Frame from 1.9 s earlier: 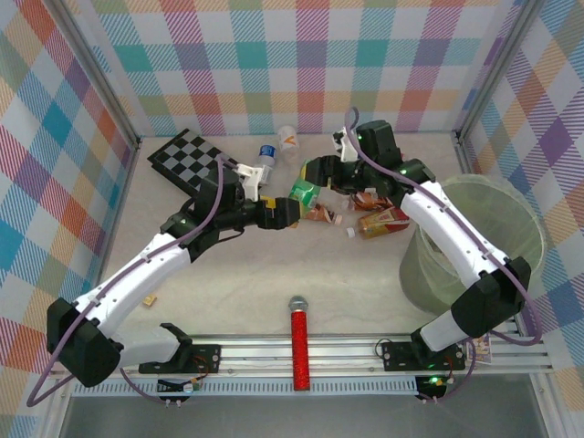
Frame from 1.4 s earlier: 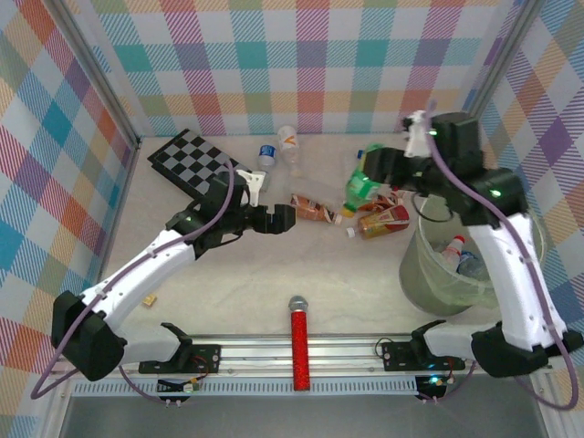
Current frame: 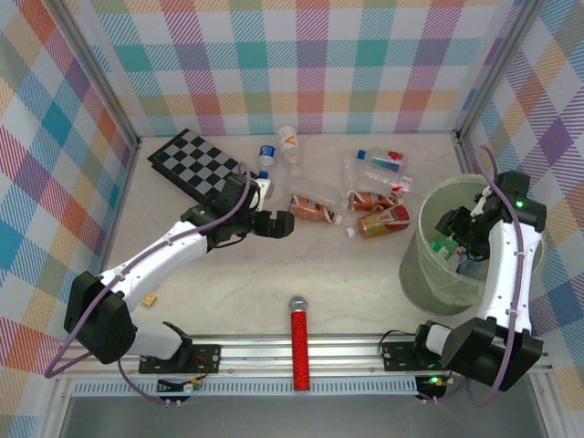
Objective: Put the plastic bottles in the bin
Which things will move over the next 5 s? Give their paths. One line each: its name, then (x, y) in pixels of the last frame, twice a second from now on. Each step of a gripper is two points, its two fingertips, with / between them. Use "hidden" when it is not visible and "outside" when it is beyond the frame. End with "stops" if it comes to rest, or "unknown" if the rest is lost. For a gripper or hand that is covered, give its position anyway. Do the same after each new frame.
blue-label water bottle: (266, 158) (266, 158) (266, 158) (266, 158) (268, 157) (270, 157) (268, 158) (268, 141) (290, 167) (317, 197) (318, 196)
white-label plastic bottle: (290, 150) (290, 150) (290, 150) (290, 150) (292, 149) (293, 149) (296, 147) (297, 146) (292, 147) (287, 151) (276, 153)
robot's left gripper: (260, 218)/(290, 223) (265, 213)/(294, 218) (260, 178)/(291, 180) (255, 154)/(283, 155) (258, 158)/(282, 158) (258, 165)/(278, 164) (261, 168)/(275, 168) (261, 153)/(275, 152) (286, 184)/(296, 183) (310, 212)/(318, 215) (312, 212)/(320, 214)
robot's right gripper: (442, 231)/(459, 243) (437, 224)/(463, 246) (457, 203)/(489, 226) (424, 184)/(439, 199) (420, 189)/(434, 203) (420, 192)/(434, 205) (419, 194)/(435, 207) (421, 189)/(434, 201) (379, 183)/(392, 192) (322, 177)/(342, 187) (317, 177)/(332, 183)

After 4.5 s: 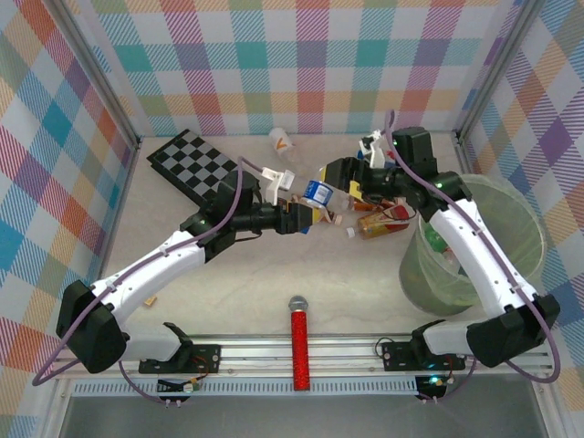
blue-label water bottle: (317, 197) (318, 196) (322, 194) (409, 190) (464, 201) (458, 231) (449, 250) (448, 260) (454, 259) stops
white-label plastic bottle: (287, 151) (276, 153) (272, 156) (267, 157) (264, 158) (264, 158) (267, 156) (268, 155) (269, 153) (270, 149) (273, 145)
robot's left gripper: (310, 212)/(318, 215) (312, 212)/(320, 214) (306, 210)/(325, 215) (293, 204)/(316, 204) (268, 207)/(296, 201) (264, 212)/(290, 206) (261, 192)/(289, 184) (264, 182)/(291, 172) (264, 172)/(290, 161) (267, 167)/(288, 158) (269, 175)/(290, 165)
robot's right gripper: (322, 177)/(343, 187) (317, 177)/(332, 184) (325, 175)/(338, 180) (433, 148)/(448, 157) (486, 178)/(502, 192) (466, 216)/(481, 229) (449, 233)/(463, 247) (452, 217)/(480, 243) (459, 207)/(492, 232) (452, 210)/(483, 235) (448, 208)/(477, 232)

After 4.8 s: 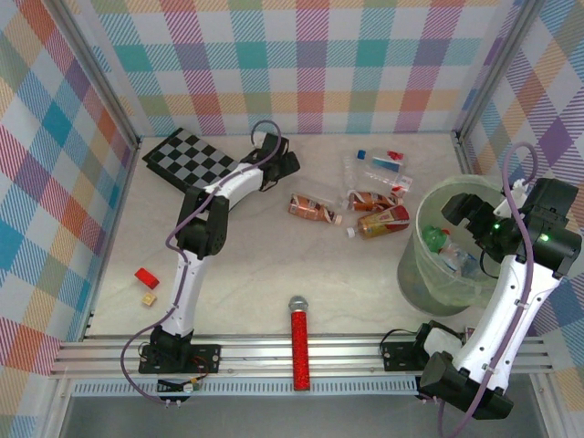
white-label plastic bottle: (271, 148) (276, 142) (281, 136) (283, 130) (283, 129) (282, 133) (281, 136) (279, 141) (279, 143) (279, 147) (278, 139)
robot's left gripper: (268, 174)/(290, 164) (277, 160)/(296, 143) (283, 150)/(290, 128) (285, 143)/(283, 127) (283, 146)/(282, 134) (265, 149)/(271, 129) (259, 151)/(266, 127) (266, 151)/(272, 127) (269, 151)/(273, 132) (273, 150)/(276, 137) (271, 154)/(276, 141)
robot's right gripper: (449, 210)/(478, 235) (444, 211)/(472, 234) (439, 216)/(465, 239) (437, 220)/(463, 241) (438, 219)/(464, 240) (437, 221)/(462, 243) (438, 222)/(464, 244) (439, 221)/(464, 243) (440, 220)/(466, 241) (439, 220)/(465, 241) (438, 201)/(461, 220)

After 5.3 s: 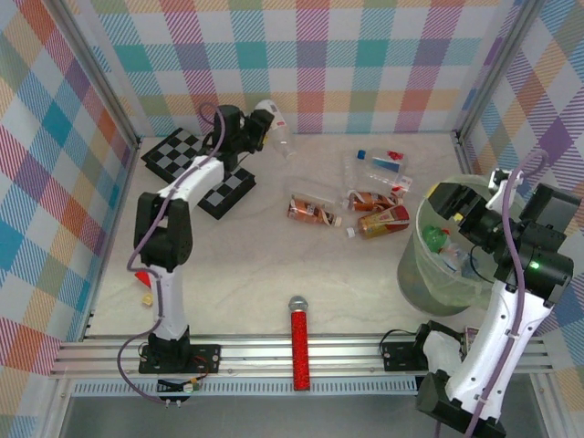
white-label plastic bottle: (277, 129) (295, 162) (301, 179) (307, 176) (344, 173) (438, 169) (456, 198) (457, 233) (462, 252) (464, 257) (464, 257)
brown coffee bottle: (313, 214) (313, 217) (312, 224) (312, 229) (312, 229) (312, 230) (312, 229) stops
robot's left gripper: (269, 132)/(274, 119) (285, 160)/(291, 148) (293, 178)/(297, 166) (299, 174)/(302, 162) (298, 178)/(303, 156) (282, 190)/(302, 175) (279, 223)/(306, 216) (280, 228)/(306, 225) (281, 236)/(306, 225) (288, 238)/(308, 218) (292, 244)/(307, 221)
robot's right gripper: (431, 190)/(450, 207) (353, 184)/(374, 191) (308, 183)/(327, 187) (304, 184)/(315, 187) (314, 177)/(324, 180) (420, 167)/(437, 172) (455, 221)/(472, 229) (435, 242)/(454, 254) (445, 222)/(477, 243) (447, 210)/(480, 231) (443, 208)/(474, 228)

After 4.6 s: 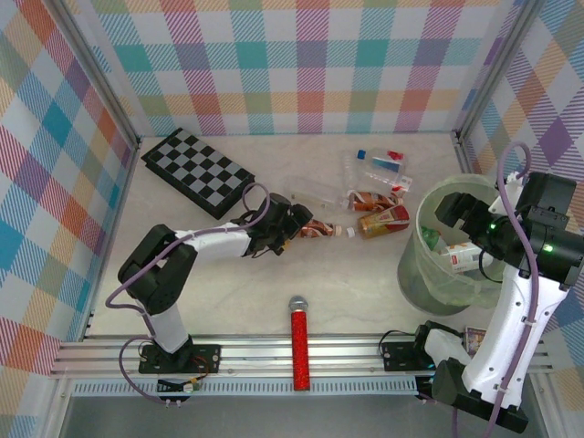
brown coffee bottle: (312, 228) (312, 224) (313, 220) (315, 216) (324, 208) (331, 203) (336, 200) (359, 194) (440, 189) (466, 241) (455, 242)
robot's left gripper: (289, 240)/(308, 219) (293, 242)/(307, 221) (296, 234)/(306, 221) (297, 210)/(309, 199) (308, 194)/(319, 187) (321, 198)/(328, 190) (325, 193)/(330, 184) (315, 189)/(325, 172) (299, 198)/(313, 178) (294, 209)/(311, 189) (297, 211)/(314, 191)
robot's right gripper: (445, 209)/(477, 229) (442, 209)/(473, 228) (428, 205)/(454, 221) (403, 195)/(419, 204) (337, 203)/(357, 205) (327, 203)/(344, 205) (327, 202)/(335, 204) (347, 192)/(356, 194) (441, 187)/(456, 192) (461, 236)/(474, 243) (442, 235)/(458, 247)

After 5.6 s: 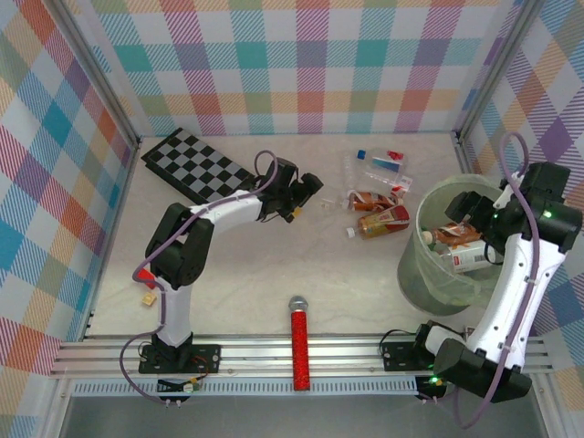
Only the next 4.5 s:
clear bottle with white cap: (317, 193) (317, 193) (315, 195) (314, 198) (308, 187) (300, 186) (296, 195) (309, 192) (332, 181) (355, 170)
robot's left gripper: (301, 210)/(319, 189) (295, 204)/(312, 182) (293, 204)/(307, 182) (296, 200)/(305, 184) (287, 188)/(299, 173) (275, 180)/(288, 166) (282, 186)/(292, 176) (283, 185)/(291, 175) (285, 182)/(294, 172) (278, 182)/(292, 166)
robot's right gripper: (455, 213)/(488, 236) (455, 210)/(489, 232) (451, 211)/(484, 231) (446, 208)/(479, 225) (434, 193)/(458, 207) (396, 186)/(415, 194) (319, 191)/(341, 194) (292, 203)/(308, 207) (295, 204)/(305, 207) (331, 192)/(345, 194)

